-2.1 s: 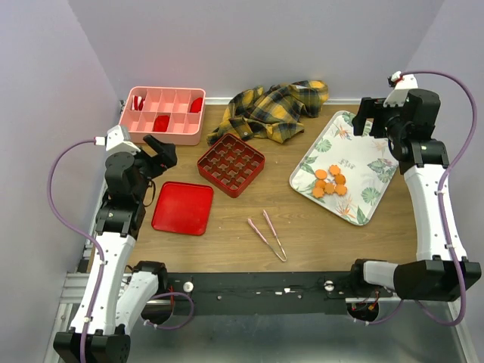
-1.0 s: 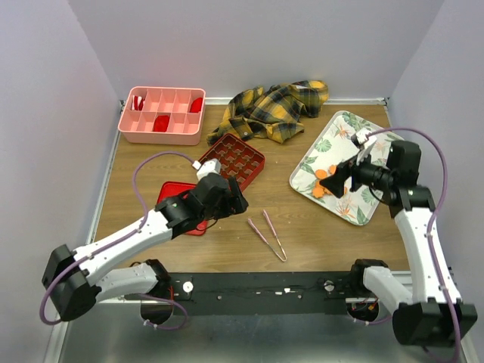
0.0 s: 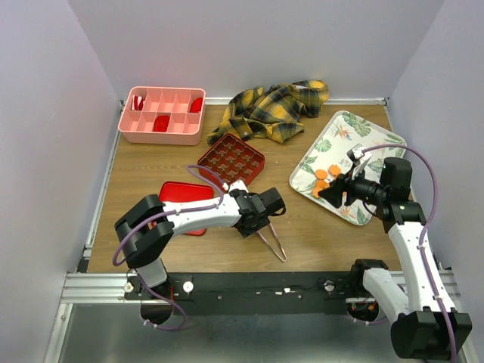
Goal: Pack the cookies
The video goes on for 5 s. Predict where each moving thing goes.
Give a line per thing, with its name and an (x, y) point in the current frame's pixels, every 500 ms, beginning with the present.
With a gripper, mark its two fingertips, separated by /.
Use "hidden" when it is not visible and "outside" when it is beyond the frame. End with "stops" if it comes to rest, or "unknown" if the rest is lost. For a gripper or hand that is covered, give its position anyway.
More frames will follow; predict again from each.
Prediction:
pink-tipped metal tongs: (269, 235) (269, 235) (272, 223) (281, 177) (296, 156) (294, 152) (293, 150) (291, 144) (286, 138) stops
robot's left gripper: (250, 231)/(261, 225) (252, 230)/(257, 228) (262, 221)/(262, 221) (276, 164)/(276, 164) (292, 134)/(292, 134) (290, 134)/(290, 134) (289, 131)/(289, 131) (284, 127)/(284, 127) (275, 123)/(275, 123) stops
robot's right gripper: (319, 192)/(330, 183) (319, 191)/(330, 183) (318, 192)/(326, 182) (309, 197)/(312, 185) (295, 182)/(295, 175) (299, 164)/(303, 151) (292, 162)/(295, 157) (285, 156)/(285, 152) (284, 156)/(284, 154) stops

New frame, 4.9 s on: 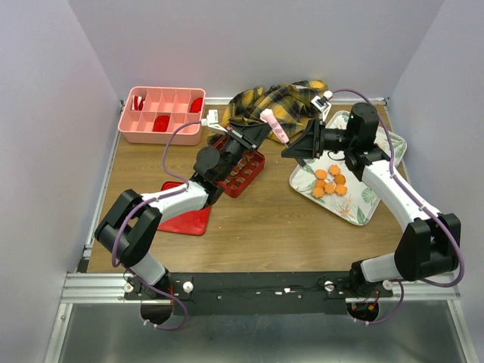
pink-tipped metal tongs: (284, 137) (284, 137) (284, 138) (290, 143) (315, 147) (350, 171) (354, 173) (353, 175) (352, 175) (349, 174) (344, 170)
robot's left gripper: (272, 122)/(272, 122) (273, 122)/(273, 122) (272, 124)/(273, 122) (254, 133)/(258, 128) (214, 150)/(230, 143) (204, 169)/(223, 164) (201, 175)/(221, 170) (201, 175)/(221, 170) (201, 175)/(221, 170) (201, 175)/(220, 170) (197, 175)/(217, 170)
robot's right gripper: (282, 154)/(281, 153) (281, 154)/(280, 154) (280, 154)/(280, 154) (282, 158)/(282, 157) (313, 159)/(318, 156) (351, 184)/(358, 181) (358, 184)/(365, 180) (356, 186)/(364, 181) (353, 186)/(361, 181) (353, 184)/(359, 180) (350, 179)/(355, 175)

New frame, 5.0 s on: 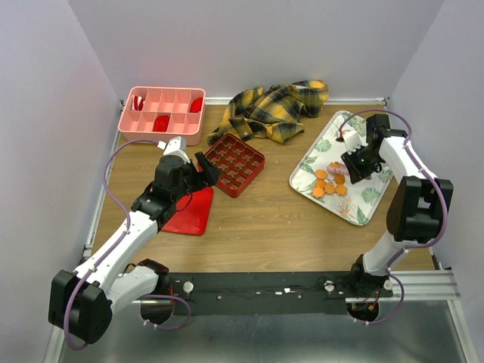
pink-tipped metal tongs: (349, 172) (288, 148) (260, 150) (249, 152) (249, 154) (248, 152) (247, 148) (247, 148) (247, 149) (246, 152) (245, 146)
orange flower-shaped cookie: (334, 167) (272, 143) (243, 147) (233, 151) (233, 152) (231, 155) stops
robot's left gripper: (199, 175)/(218, 170) (193, 174)/(213, 169) (189, 177)/(209, 172) (188, 179)/(208, 173) stops
robot's right gripper: (353, 182)/(358, 178) (310, 162)/(314, 156) (263, 159)/(265, 152) (259, 161)/(261, 155) (258, 162)/(261, 155) (257, 162)/(259, 155) (256, 158)/(259, 152) (255, 156)/(257, 152) (256, 157)/(257, 153) (256, 159)/(257, 155) (253, 155)/(254, 151)

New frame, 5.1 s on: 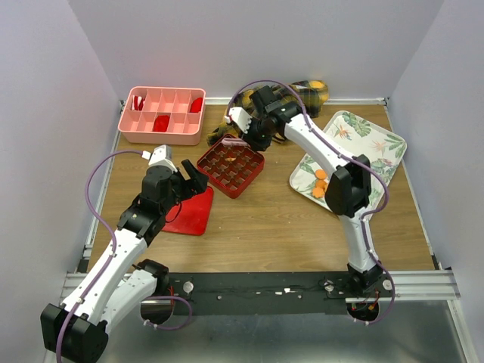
pink-tipped metal tongs: (244, 143) (288, 154) (335, 179) (352, 180) (349, 178) (343, 180) (339, 178) (340, 179) (340, 181) (338, 176) (323, 164)
orange round cookie: (321, 174) (321, 174) (321, 174) (321, 174) (321, 174) (321, 174) (321, 174) (321, 173) (321, 173) (320, 168) (304, 157)
robot's right gripper: (253, 150)/(254, 146) (293, 164)/(296, 160) (337, 195)/(342, 192) (353, 193)/(359, 190) (351, 190)/(358, 186) (345, 192)/(352, 187) (343, 188)/(350, 183) (346, 191)/(352, 185) (346, 190)/(352, 185) (346, 186)/(351, 181) (331, 174)/(335, 169)

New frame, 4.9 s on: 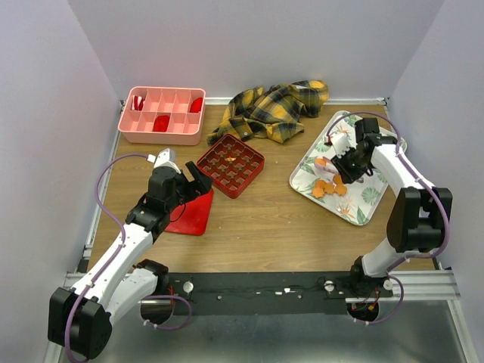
pink-tipped metal tongs: (338, 170) (283, 149) (242, 160) (240, 161) (240, 161) (240, 163) (241, 161) (241, 159) (241, 159) (257, 154) (333, 178)
orange round cookie: (320, 162) (262, 146) (223, 161) (222, 162) (223, 162) stops
robot's right gripper: (343, 182)/(349, 177) (305, 162)/(309, 155) (258, 168)/(259, 161) (253, 167)/(254, 160) (253, 169)/(255, 162) (254, 171)/(255, 163) (252, 169)/(254, 160) (251, 165)/(253, 159) (250, 166)/(252, 160) (270, 164)/(272, 158) (331, 189)/(336, 186)

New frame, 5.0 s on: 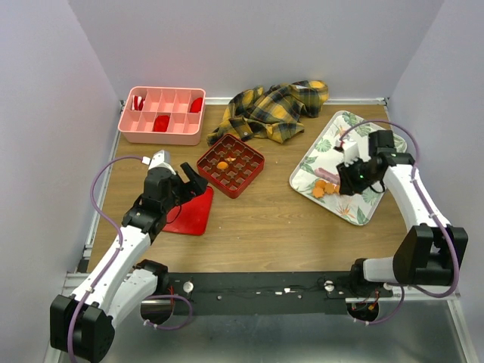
pink-tipped metal tongs: (338, 180) (360, 194) (366, 200) (364, 202) (360, 198) (361, 193) (330, 175) (281, 150) (257, 144) stops
orange flower-shaped cookie: (341, 190) (341, 190) (341, 190) (341, 190) (342, 189) (344, 184) (312, 169) (263, 148) (239, 142) (240, 143) hidden
robot's right gripper: (340, 192)/(345, 189) (369, 207)/(375, 204) (370, 216)/(377, 212) (369, 216)/(377, 211) (364, 211)/(371, 206) (365, 207)/(371, 203) (353, 186)/(358, 181) (289, 160)/(292, 153) (266, 154)/(269, 148) stops

